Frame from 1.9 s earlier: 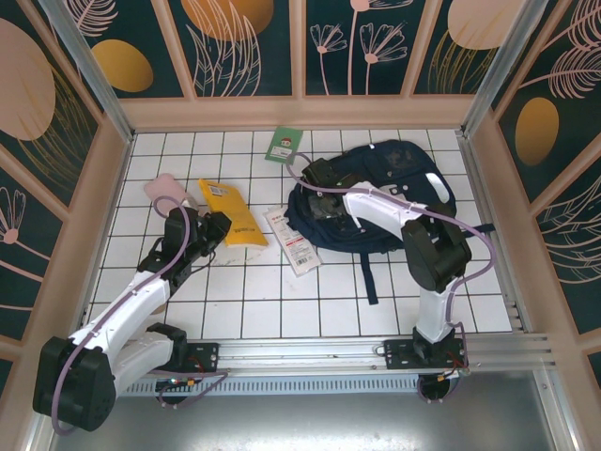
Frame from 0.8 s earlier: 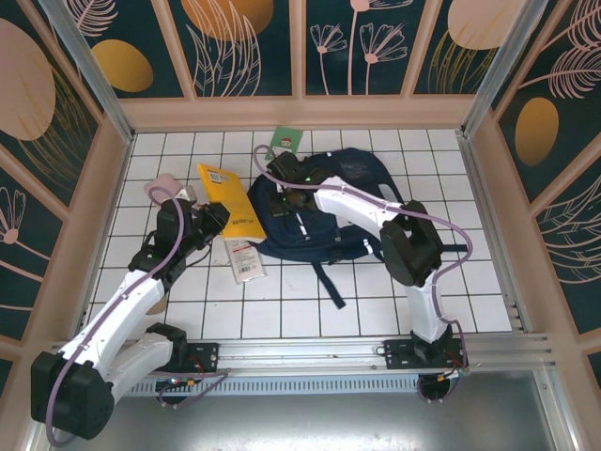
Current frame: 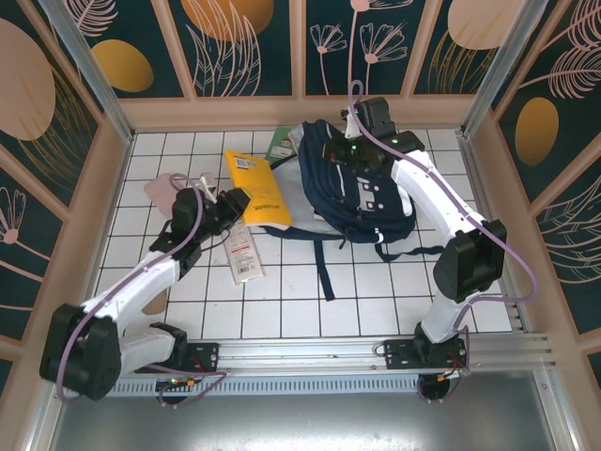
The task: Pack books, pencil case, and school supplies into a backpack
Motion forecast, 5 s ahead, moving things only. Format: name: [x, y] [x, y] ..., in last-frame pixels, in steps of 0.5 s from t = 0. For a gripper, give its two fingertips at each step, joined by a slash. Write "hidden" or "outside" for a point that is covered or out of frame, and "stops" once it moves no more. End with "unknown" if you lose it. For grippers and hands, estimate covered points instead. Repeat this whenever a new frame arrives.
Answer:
navy backpack: [343, 188] [343, 188] [340, 188] [345, 188] [345, 195] [364, 200] [364, 200] [367, 201] stops
yellow book: [257, 190] [319, 188] [336, 190] [348, 193] [347, 198] hidden hidden hidden hidden hidden hidden
small green notebook: [284, 146] [284, 146] [284, 146] [284, 146] [284, 146] [284, 146] [284, 146] [272, 166] [261, 186] [256, 195] [256, 195]
left gripper: [247, 195]/[247, 200] [308, 193]/[308, 197] [323, 193]/[323, 197] [332, 188]/[334, 203] [300, 163]/[304, 180] [287, 140]/[289, 150] [286, 143]/[287, 148] [270, 165]/[271, 170] [254, 187]/[254, 192] [248, 199]/[248, 205] [246, 217]/[240, 231]
right gripper: [326, 148]/[326, 154] [325, 148]/[325, 154] [325, 148]/[325, 154] [331, 146]/[331, 151] [337, 159]/[337, 164] [347, 177]/[347, 182] [345, 173]/[346, 185] [318, 174]/[319, 185] [291, 175]/[292, 185] [270, 168]/[272, 177] [266, 169]/[268, 179]

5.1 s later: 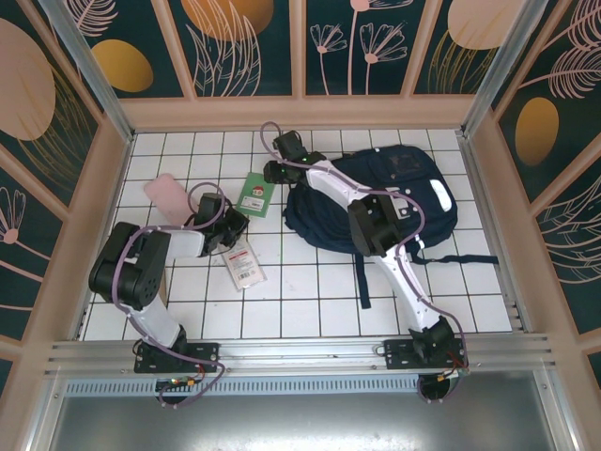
small green notebook: [255, 195] [251, 203] [254, 200] [255, 198] [255, 198] [254, 195] [254, 195] [254, 195] [249, 195] [246, 191] [260, 175]
left gripper: [245, 221]/[238, 237] [236, 219]/[227, 236] [238, 210]/[228, 228] [241, 207]/[231, 226] [241, 208]/[232, 226] [240, 208]/[231, 226] [240, 208]/[231, 226] [240, 208]/[231, 226] [240, 208]/[230, 227] [241, 205]/[232, 223] [244, 185]/[234, 204]
right gripper: [266, 170]/[268, 179] [266, 189]/[268, 198] [267, 171]/[269, 181] [267, 166]/[269, 177] [264, 175]/[267, 186] [264, 168]/[268, 179] [263, 167]/[267, 179] [262, 168]/[266, 180] [255, 172]/[258, 183] [244, 183]/[246, 189] [260, 170]/[262, 176]

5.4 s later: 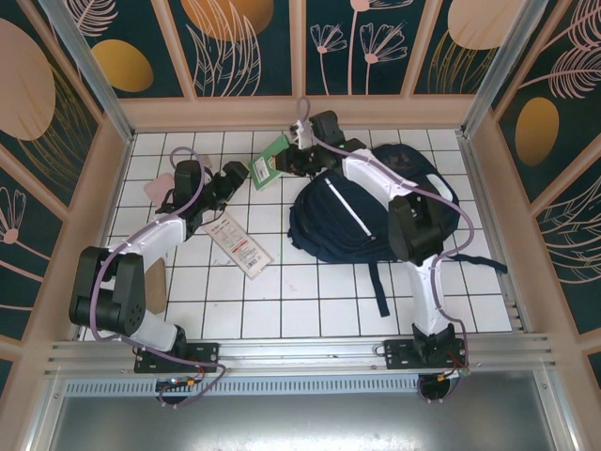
small green notebook: [271, 163] [264, 153] [263, 151] [258, 161] [254, 174] [255, 188] [280, 202] [334, 190] [358, 192] [368, 197] hidden
left gripper: [247, 169]/[237, 188] [249, 153]/[243, 183] [250, 155]/[247, 163] [245, 162]/[243, 169] [242, 174]/[240, 180] [242, 188]/[240, 193] [269, 198]/[267, 204] [324, 188]/[323, 194] [350, 189]/[349, 196] [341, 187]/[343, 198] [286, 185]/[291, 199]
right gripper: [273, 161]/[275, 166] [268, 152]/[269, 158] [269, 150]/[278, 164] [302, 179]/[308, 191] [318, 208]/[329, 212] [323, 224]/[332, 222] [347, 176]/[349, 180] [356, 161]/[357, 166] [361, 159]/[362, 164] [361, 162]/[362, 167] [341, 172]/[343, 181]

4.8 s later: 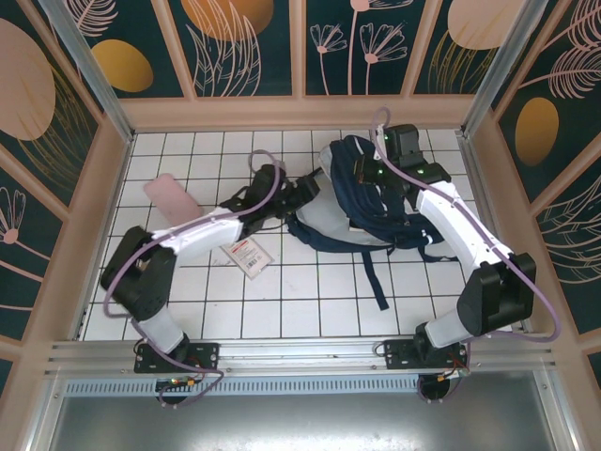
flat white stationery packet: [239, 245] [239, 245] [239, 245] [239, 245] [236, 246] [235, 244] [251, 213] [275, 165] [274, 152] [270, 149] [269, 151]
left gripper: [314, 179]/[317, 195] [254, 199]/[258, 212] [228, 239]/[227, 253] [229, 252]/[226, 265] [230, 253]/[225, 267] [229, 252]/[225, 265] [234, 229]/[231, 244] [243, 191]/[240, 212] [249, 175]/[245, 203] [253, 171]/[249, 190] [254, 170]/[252, 176]
right gripper: [356, 167]/[357, 173] [317, 184]/[320, 196] [270, 215]/[273, 225] [250, 229]/[254, 240] [242, 236]/[246, 246] [239, 238]/[243, 247] [257, 213]/[258, 218] [279, 170]/[280, 175] [277, 159]/[279, 164] [271, 156]/[275, 163] [277, 158]/[283, 172]

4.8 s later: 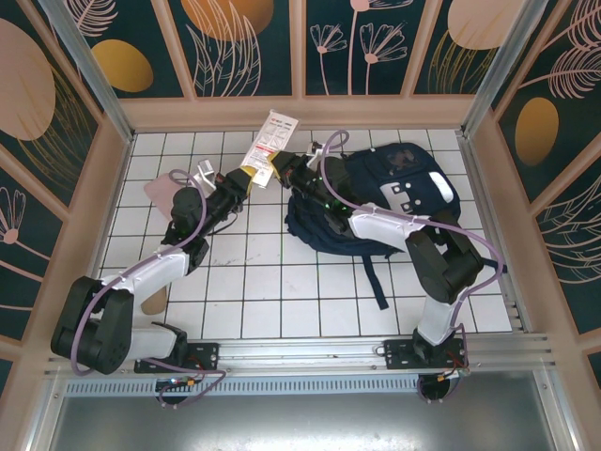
navy backpack: [374, 201] [374, 201] [374, 201] [374, 201] [362, 192] [361, 192] [357, 196] [354, 199] [354, 200] [353, 203] [354, 207]
yellow book: hidden hidden hidden hidden [370, 200] [368, 202] [362, 207] [360, 209] [360, 209] [360, 209] hidden
small green notebook: hidden hidden hidden hidden [363, 204] [360, 206] [356, 210] [354, 212] [354, 212] [354, 212] hidden
flat white stationery packet: [269, 149] [264, 154] [257, 159] [255, 166] [274, 185] [317, 192] [339, 183] hidden hidden hidden hidden
left gripper: [254, 169]/[252, 176] [251, 173]/[249, 178] [246, 177]/[243, 183] [243, 184]/[240, 189] [258, 197]/[256, 203] [300, 197]/[300, 203] [323, 185]/[323, 191] [327, 176]/[330, 187] [303, 172]/[307, 188] [251, 173]/[253, 188] [208, 189]/[203, 201]
right gripper: [269, 156]/[275, 167] [294, 167]/[299, 182] [315, 186]/[320, 195] [317, 205]/[324, 205] [342, 159]/[343, 164] [349, 150]/[350, 155] [346, 152]/[346, 158] [346, 154]/[347, 159] [346, 157]/[347, 162] [340, 162]/[341, 169] [325, 159]/[328, 174]

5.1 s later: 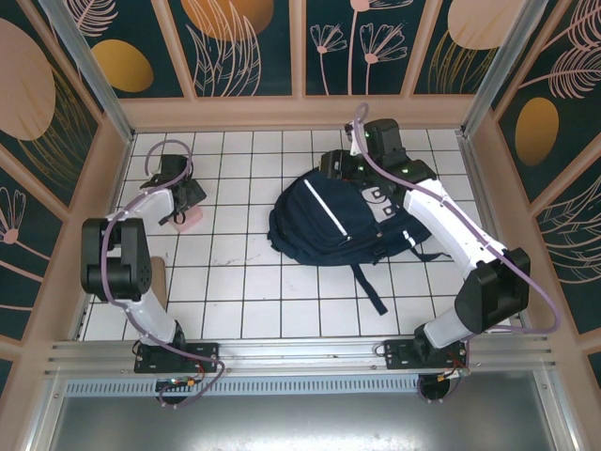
pink pencil case: [174, 202] [177, 200] [222, 214] [231, 219] [230, 219] [230, 216] [233, 212] [233, 214] [236, 209] stops
left gripper: [199, 192]/[193, 204] [199, 192]/[194, 204] [235, 208]/[238, 221] [231, 209]/[230, 226] [226, 213]/[216, 236] [228, 211]/[216, 238] [228, 208]/[218, 237] [228, 216]/[219, 244] [229, 210]/[222, 238] [233, 201]/[227, 225] [235, 206]/[229, 220]
right gripper: [322, 159]/[325, 175] [292, 173]/[295, 189] [281, 179]/[284, 194] [256, 198]/[259, 211] [238, 207]/[240, 220] [239, 207]/[241, 219] [245, 201]/[247, 213] [245, 201]/[248, 213] [247, 198]/[250, 210] [248, 199]/[251, 210] [245, 202]/[248, 214]

